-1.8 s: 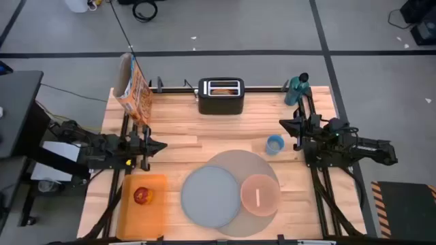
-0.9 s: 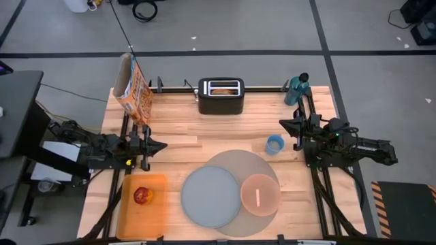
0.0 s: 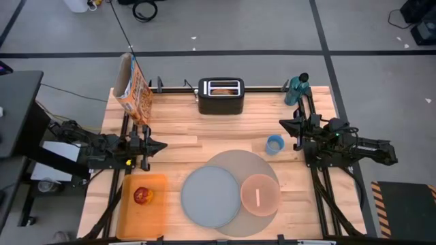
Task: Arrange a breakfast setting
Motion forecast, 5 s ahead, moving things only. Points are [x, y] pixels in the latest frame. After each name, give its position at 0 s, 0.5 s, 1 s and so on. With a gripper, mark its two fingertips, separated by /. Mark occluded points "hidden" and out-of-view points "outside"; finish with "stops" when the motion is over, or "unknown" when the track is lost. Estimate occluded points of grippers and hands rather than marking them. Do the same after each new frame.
robot's left gripper: [167, 145]/[167, 145] [167, 143]/[167, 143] [160, 135]/[160, 135] [153, 122]/[153, 122] [151, 130]/[151, 131] [137, 136]/[140, 138] [131, 118]/[137, 122] [128, 124]/[136, 129] [122, 116]/[135, 119] [133, 120]/[145, 122] [134, 119]/[145, 120]
robot's right gripper: [279, 121]/[279, 121] [279, 121]/[279, 121] [279, 121]/[279, 121] [284, 115]/[284, 114] [293, 112]/[293, 112] [293, 115]/[293, 114] [295, 113]/[295, 110] [293, 111]/[294, 109] [292, 114]/[293, 112] [292, 121]/[293, 119] [293, 121]/[293, 119]

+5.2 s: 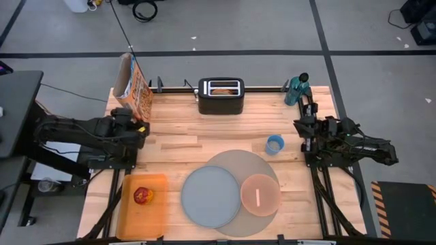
robot's left gripper: [132, 117]/[142, 118] [134, 118]/[143, 119] [141, 118]/[149, 119] [151, 105]/[160, 108] [121, 78]/[130, 80] [86, 68]/[91, 67] [91, 78]/[97, 78] [93, 82]/[111, 83] [113, 87]/[131, 91] stops

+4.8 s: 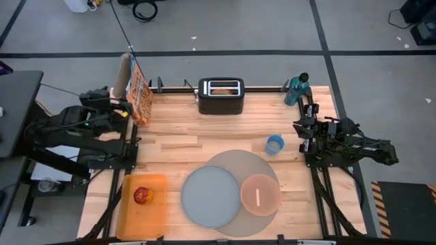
robot's left gripper: [109, 86]/[126, 90] [110, 90]/[127, 93] [113, 89]/[130, 93] [114, 93]/[131, 97] [118, 100]/[135, 104] [124, 104]/[140, 105] [130, 107]/[145, 106] [133, 113]/[148, 113] [135, 116]/[149, 116] [136, 116]/[147, 115] [137, 116]/[145, 116]

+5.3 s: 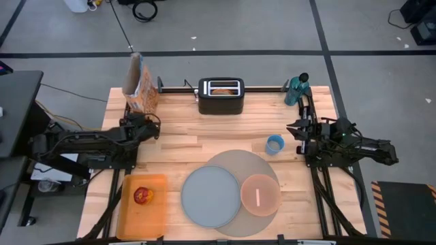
orange Cheerios cereal box: [141, 88] [157, 89] [168, 96] [184, 114] [203, 128] [215, 146] [216, 163] [218, 180] [220, 180] [222, 181] [223, 179]
robot's left gripper: [141, 116]/[149, 117] [152, 115]/[159, 118] [160, 119]/[166, 124] [167, 130]/[170, 137] [177, 136]/[178, 145] [183, 146]/[182, 155] [181, 157]/[179, 166] [179, 171]/[177, 180] [186, 173]/[184, 182] [190, 173]/[187, 182] [192, 165]/[189, 174]
robot's right gripper: [287, 127]/[287, 124] [285, 127]/[285, 125] [284, 127]/[284, 126] [282, 127]/[281, 125] [263, 127]/[263, 125] [259, 137]/[259, 136] [258, 145]/[258, 144] [264, 150]/[264, 149] [260, 156]/[260, 155] [268, 162]/[268, 162] [262, 183]/[263, 175]

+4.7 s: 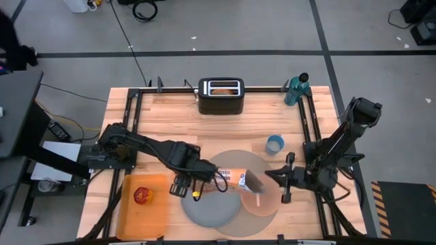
robot's left gripper: [190, 169]/[187, 178] [192, 165]/[189, 174] [192, 164]/[189, 173] [193, 164]/[191, 174] [196, 161]/[193, 175] [177, 161]/[176, 175] [177, 160]/[177, 172] [182, 160]/[181, 176] [192, 165]/[189, 180] stops
robot's right gripper: [264, 174]/[265, 172] [255, 181]/[256, 170] [243, 175]/[244, 167] [244, 171]/[244, 171] [245, 172]/[245, 172] [246, 173]/[246, 173] [246, 174]/[246, 174] [246, 174]/[246, 174] [246, 174]/[246, 174] [246, 174]/[246, 174] [250, 179]/[250, 179]

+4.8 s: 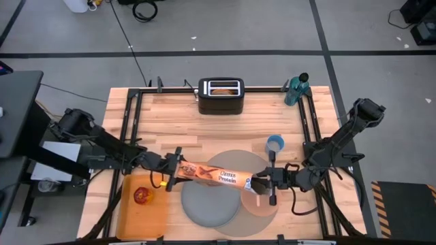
orange Cheerios cereal box: [221, 178] [225, 179] [229, 181] [230, 182] [231, 182] [237, 176] stops
robot's left gripper: [196, 168]/[193, 180] [195, 166]/[193, 177] [199, 165]/[197, 176] [200, 166]/[197, 177] [199, 167]/[197, 177] [200, 159]/[198, 169] [209, 158]/[206, 169] stops
robot's right gripper: [247, 178]/[247, 177] [252, 181]/[252, 180] [256, 187]/[256, 186] [257, 186]/[257, 185] [258, 185]/[258, 184] [260, 181]/[260, 180] [264, 185]/[264, 183] [265, 181]/[265, 180] [263, 179]/[263, 177] [263, 178]/[263, 177] [262, 183]/[262, 183]

